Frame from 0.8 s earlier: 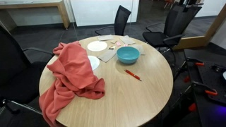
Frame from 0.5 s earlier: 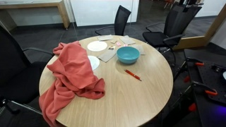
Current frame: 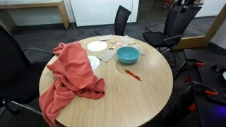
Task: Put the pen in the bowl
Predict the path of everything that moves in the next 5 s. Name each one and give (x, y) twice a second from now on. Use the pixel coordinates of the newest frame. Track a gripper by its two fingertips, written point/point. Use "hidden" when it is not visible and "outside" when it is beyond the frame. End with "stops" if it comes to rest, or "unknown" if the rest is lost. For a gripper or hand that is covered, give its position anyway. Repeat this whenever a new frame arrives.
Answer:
red pen: (133, 75) (133, 75) (133, 75) (133, 75) (133, 75) (133, 75) (133, 75) (132, 74) (130, 73) (127, 59) (127, 46)
gripper: (177, 5)/(181, 12) (161, 18)/(164, 27) (151, 37)/(150, 47) (142, 51)/(138, 59) (136, 60)/(131, 70) (134, 66)/(129, 76) (134, 69)/(129, 77) (130, 71)/(128, 74) (126, 70)/(125, 72) (120, 57)/(119, 59) (124, 42)/(123, 43)

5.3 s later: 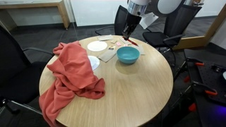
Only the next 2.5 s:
red pen: (130, 41) (131, 44) (130, 46) (129, 48) (129, 50) (126, 55)
gripper: (127, 38)/(125, 40) (128, 42)/(127, 42) (130, 45)/(129, 46) (128, 45)/(127, 45) (126, 47)/(125, 48) (127, 46)/(122, 50)

